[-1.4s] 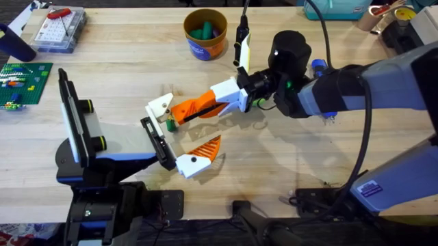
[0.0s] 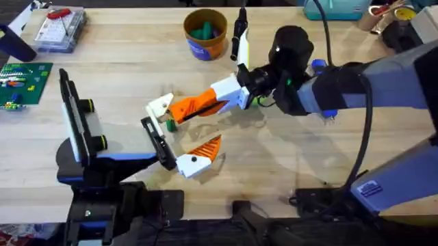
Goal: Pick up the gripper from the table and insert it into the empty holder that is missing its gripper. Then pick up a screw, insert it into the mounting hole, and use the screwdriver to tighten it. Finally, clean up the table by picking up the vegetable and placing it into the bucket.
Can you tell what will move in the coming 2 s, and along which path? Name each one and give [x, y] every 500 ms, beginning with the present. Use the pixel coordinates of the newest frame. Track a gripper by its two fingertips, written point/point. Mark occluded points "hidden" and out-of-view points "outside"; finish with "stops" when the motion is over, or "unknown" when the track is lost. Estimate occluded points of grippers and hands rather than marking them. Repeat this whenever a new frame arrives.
right gripper: [181, 117]/[184, 120] [177, 118]/[181, 121] [173, 118]/[177, 121] [171, 118]/[174, 121] [164, 117]/[167, 120]

